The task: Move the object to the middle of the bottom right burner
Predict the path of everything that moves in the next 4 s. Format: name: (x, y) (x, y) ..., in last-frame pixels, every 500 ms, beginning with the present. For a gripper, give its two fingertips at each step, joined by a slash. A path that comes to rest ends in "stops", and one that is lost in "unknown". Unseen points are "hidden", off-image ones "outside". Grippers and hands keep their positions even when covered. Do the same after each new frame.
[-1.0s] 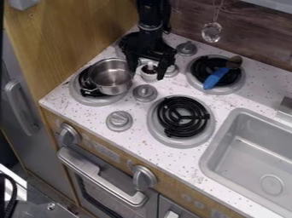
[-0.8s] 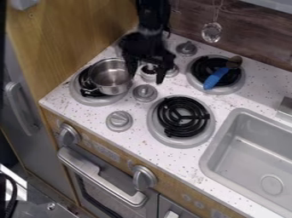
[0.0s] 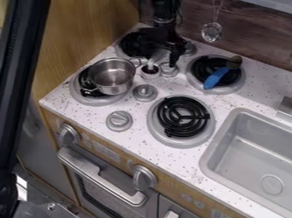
white toy mushroom: (150, 71) (150, 71) (150, 71) (151, 70) (152, 72) (155, 70) (172, 97) (186, 117) (184, 115)
small steel pot: (112, 76) (113, 76) (120, 76) (122, 76) stops
black robot gripper: (148, 59)/(172, 67) (141, 60)/(164, 68) (140, 63)/(163, 70) (145, 70)/(155, 72) (147, 73)/(155, 75) (150, 71)/(157, 73) (167, 97)/(175, 99) (181, 116)/(190, 119) (178, 113)/(188, 116)

